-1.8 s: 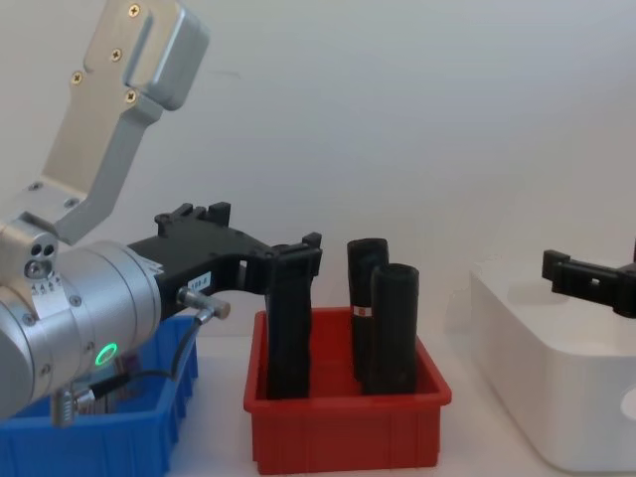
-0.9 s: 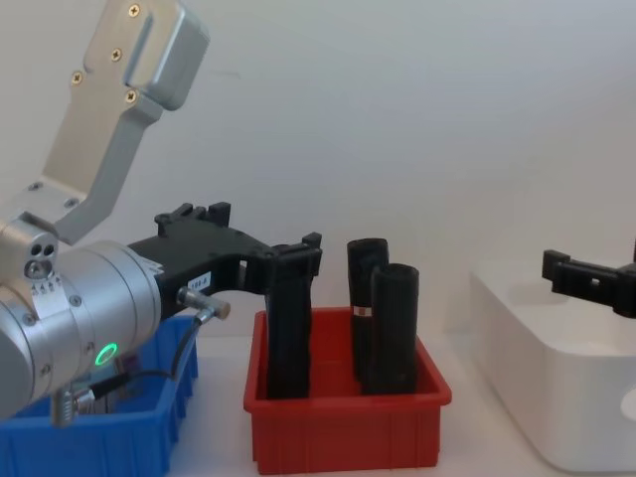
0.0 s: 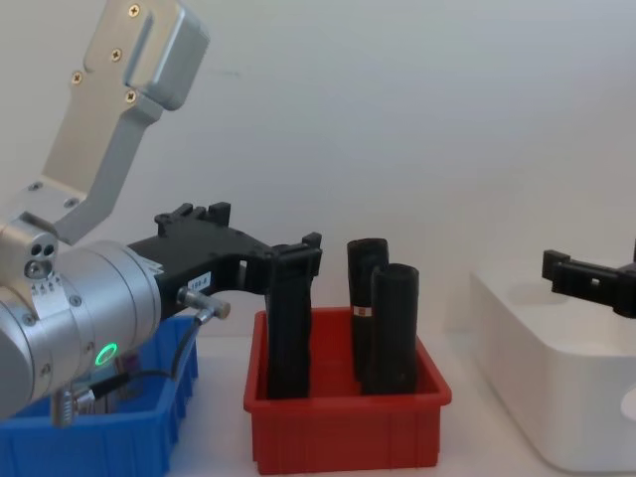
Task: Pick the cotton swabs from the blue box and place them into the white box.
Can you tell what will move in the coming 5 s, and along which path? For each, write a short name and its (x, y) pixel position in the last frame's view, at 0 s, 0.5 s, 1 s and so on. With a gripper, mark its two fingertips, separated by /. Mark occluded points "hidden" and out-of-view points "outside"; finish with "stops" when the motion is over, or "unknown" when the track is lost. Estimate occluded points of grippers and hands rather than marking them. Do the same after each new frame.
cotton swab jar with light blue lid: (89, 397) (89, 397) (89, 397) (89, 397) (89, 397) (89, 397) (89, 397) (89, 397) (91, 381) (106, 342) (144, 290)
left gripper: (313, 253)/(221, 217) (306, 253)/(215, 218) (287, 256)/(199, 226) (236, 274)/(152, 252) (177, 304)/(97, 287) (144, 334)/(66, 320) (126, 354)/(58, 342) (118, 362)/(70, 355) (118, 348)/(78, 343) (134, 307)/(92, 301) (173, 252)/(127, 242)

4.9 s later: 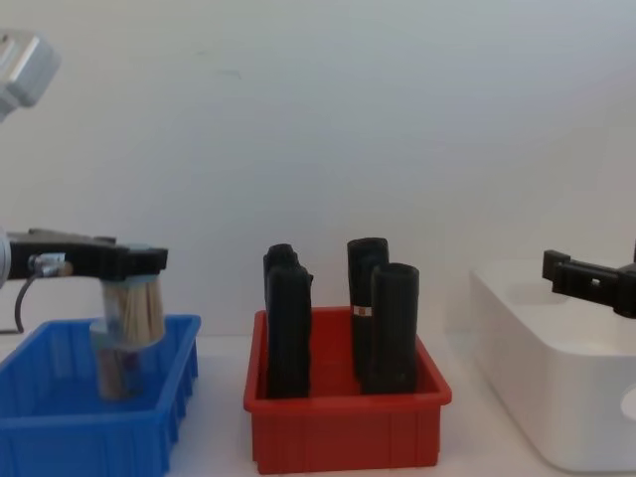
cotton swab jar with light blue lid: (132, 297) (191, 262) (247, 230) (287, 215) (298, 210) (301, 209) (301, 209) (301, 209) (301, 209) (300, 208) (292, 204)
left gripper: (161, 259)/(115, 250) (219, 221)/(176, 211) (275, 185)/(235, 175) (317, 166)/(278, 157) (328, 160)/(290, 151) (331, 159)/(293, 149) stops
right gripper: (551, 265)/(634, 249) (551, 265)/(634, 249) (551, 265)/(634, 249) (541, 266)/(627, 248) (482, 265)/(572, 237) (388, 268)/(472, 217) (339, 269)/(420, 216) (312, 268)/(384, 220) (287, 267)/(350, 224) (266, 264)/(320, 228) (257, 255)/(305, 233)

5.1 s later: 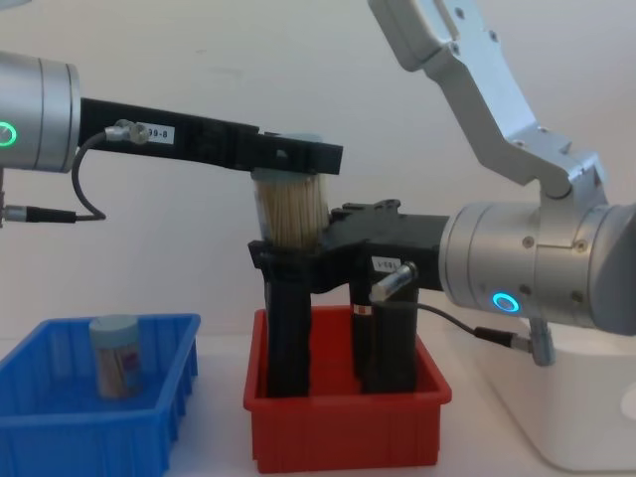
cotton swab jar with light blue lid: (291, 203) (300, 204) (332, 200) (453, 184) (573, 168) (623, 207) (625, 326) (618, 391) stops
left gripper: (337, 160)/(280, 146) (340, 160)/(278, 145) (340, 160)/(278, 145) (340, 160)/(278, 145) (340, 160)/(278, 145) (340, 160)/(278, 145) (340, 160)/(278, 145) (340, 162)/(278, 147) (339, 166)/(277, 150) (338, 182)/(273, 162) (335, 211)/(263, 184)
right gripper: (256, 255)/(304, 233) (267, 256)/(314, 234) (299, 249)/(345, 228) (416, 231)/(462, 214) (532, 213)/(580, 200) (603, 249)/(625, 238) (596, 293)/(634, 281) (578, 299)/(634, 286) (581, 280)/(634, 267) (580, 269)/(634, 256) (571, 270)/(634, 255)

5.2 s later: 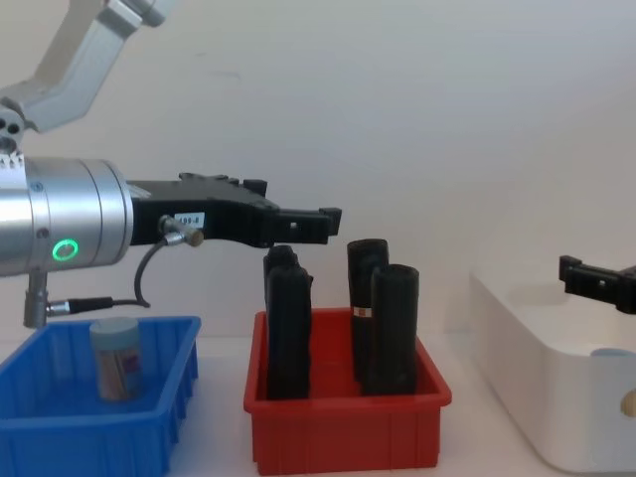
black roll of bags: (392, 330) (392, 330) (392, 330) (392, 330) (392, 330) (392, 330) (392, 330) (392, 330) (390, 331) (387, 326) (404, 299)
left gripper: (333, 222)/(258, 192) (326, 241)/(243, 206) (317, 251)/(227, 215) (313, 253)/(221, 217) stops
right gripper: (566, 270)/(634, 254) (553, 266)/(634, 250) (551, 266)/(634, 250) (550, 265)/(634, 249) (522, 268)/(608, 248) (477, 277)/(554, 253) (428, 288)/(498, 261) (384, 302)/(448, 273) (356, 314)/(409, 288) (352, 306)/(393, 285) (376, 270)/(411, 253)

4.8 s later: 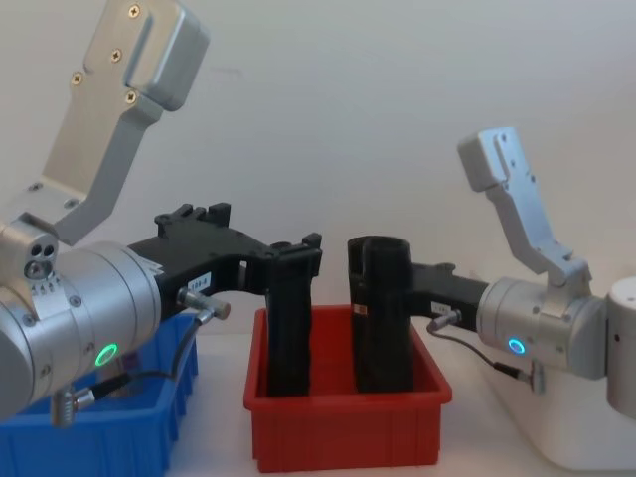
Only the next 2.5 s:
black roll of bags: (387, 317) (431, 271) (476, 225) (519, 238) (560, 291) (583, 338)
right gripper: (358, 291)/(392, 273) (404, 239)/(440, 224) (450, 188)/(488, 174) (492, 170)/(534, 156) (529, 175)/(578, 160) (532, 177)/(602, 160)

